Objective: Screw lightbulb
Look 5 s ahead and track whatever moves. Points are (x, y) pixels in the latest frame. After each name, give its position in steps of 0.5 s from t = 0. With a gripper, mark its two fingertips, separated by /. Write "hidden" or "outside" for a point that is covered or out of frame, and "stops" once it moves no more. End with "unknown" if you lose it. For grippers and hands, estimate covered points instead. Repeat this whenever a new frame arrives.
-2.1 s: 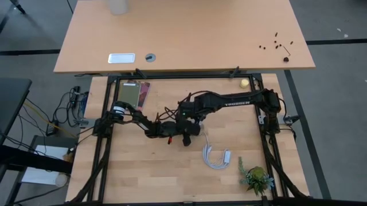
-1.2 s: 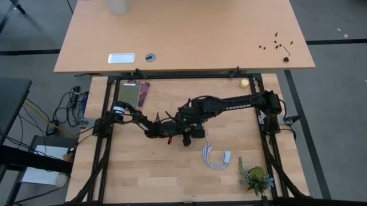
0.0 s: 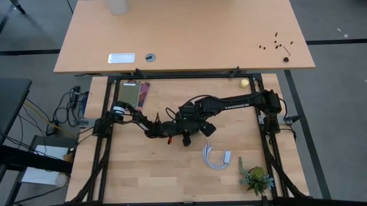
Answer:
robot's right gripper: (199, 128)/(192, 120) (200, 128)/(191, 121) (199, 128)/(192, 120) (197, 129)/(194, 119) (193, 131)/(197, 122) (192, 128)/(200, 122) (193, 129)/(199, 118) (195, 133)/(196, 119) (198, 131)/(196, 117) (201, 131)/(192, 119) (200, 130)/(190, 120)

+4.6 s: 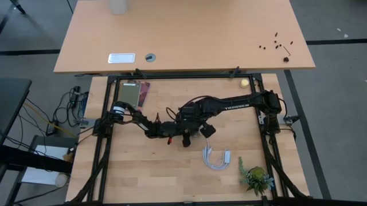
robot's right gripper: (201, 130)/(192, 119) (200, 130)/(190, 120) (198, 129)/(190, 120) (198, 130)/(192, 122) (196, 133)/(193, 123) (192, 131)/(197, 123) (190, 129)/(199, 125) (190, 129)/(199, 122) (193, 130)/(199, 118) (199, 131)/(193, 117) (201, 130)/(190, 121)

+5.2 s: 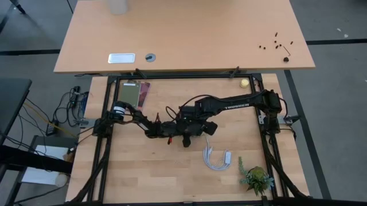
robot's right gripper: (201, 130)/(189, 122) (199, 130)/(190, 125) (198, 131)/(192, 124) (194, 134)/(192, 124) (190, 131)/(197, 124) (189, 129)/(198, 127) (190, 129)/(200, 121) (196, 130)/(199, 117) (202, 130)/(193, 118) (201, 130)/(189, 122) (201, 130)/(192, 124)

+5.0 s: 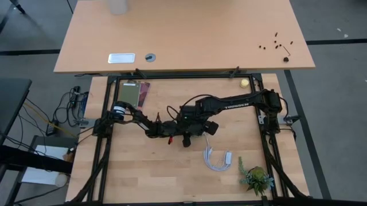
robot's right gripper: (201, 130)/(192, 124) (198, 131)/(193, 124) (191, 131)/(195, 123) (189, 129)/(197, 124) (193, 132)/(200, 123) (194, 131)/(201, 120) (194, 129)/(199, 117) (201, 130)/(192, 118) (200, 131)/(188, 124) (200, 132)/(191, 125) (198, 133)/(192, 125)

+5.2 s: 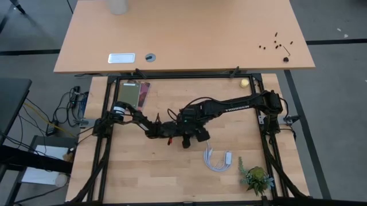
robot's right gripper: (196, 134)/(192, 125) (191, 133)/(196, 125) (189, 130)/(198, 122) (190, 129)/(196, 118) (186, 125)/(191, 113) (197, 122)/(203, 109) (206, 131)/(212, 119) (202, 132)/(206, 120) (196, 135)/(198, 122) (202, 145)/(202, 132) (197, 134)/(198, 121)

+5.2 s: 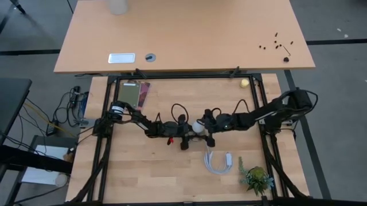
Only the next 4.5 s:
robot's right gripper: (194, 136)/(194, 123) (195, 136)/(195, 124) (203, 146)/(202, 133) (208, 135)/(208, 122) (203, 136)/(198, 124) (201, 139)/(193, 128) (201, 142)/(191, 132) (200, 142)/(190, 133) (199, 141)/(192, 134) (197, 140)/(195, 130)

